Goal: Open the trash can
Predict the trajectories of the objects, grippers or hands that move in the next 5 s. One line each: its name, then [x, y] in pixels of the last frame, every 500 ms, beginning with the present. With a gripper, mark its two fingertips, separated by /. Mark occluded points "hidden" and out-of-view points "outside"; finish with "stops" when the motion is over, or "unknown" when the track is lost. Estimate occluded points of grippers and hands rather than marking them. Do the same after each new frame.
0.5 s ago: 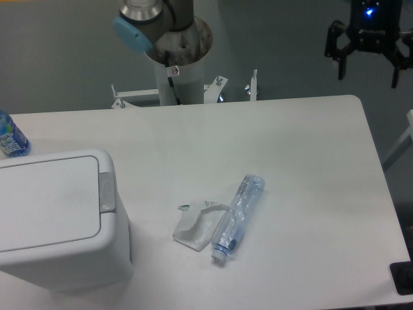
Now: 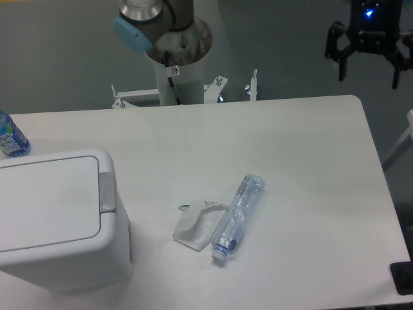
gripper: [395, 85]/[344, 78] [389, 91]/[338, 87] [363, 106]/[311, 105] [314, 129]/[263, 129] [274, 145]/[224, 147] [268, 150]/[216, 154] [238, 163]/[188, 166] [202, 187]/[151, 189] [184, 193]/[133, 194] [170, 194]/[120, 194] [165, 194]/[114, 194]

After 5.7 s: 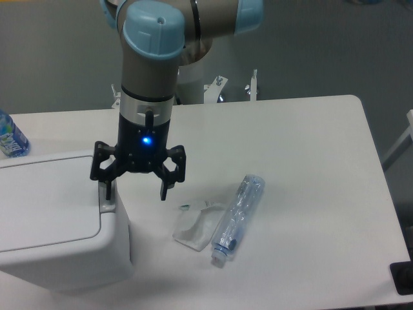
gripper: [160, 197]/[110, 196] [161, 198]/[111, 197] [161, 199]/[111, 198] [162, 200]/[112, 199] [162, 200]/[112, 199] [162, 200]/[112, 199] [162, 200]/[112, 199] [162, 201]/[112, 201] [162, 201]/[111, 200] [178, 198]/[124, 199] [271, 173]/[218, 187]

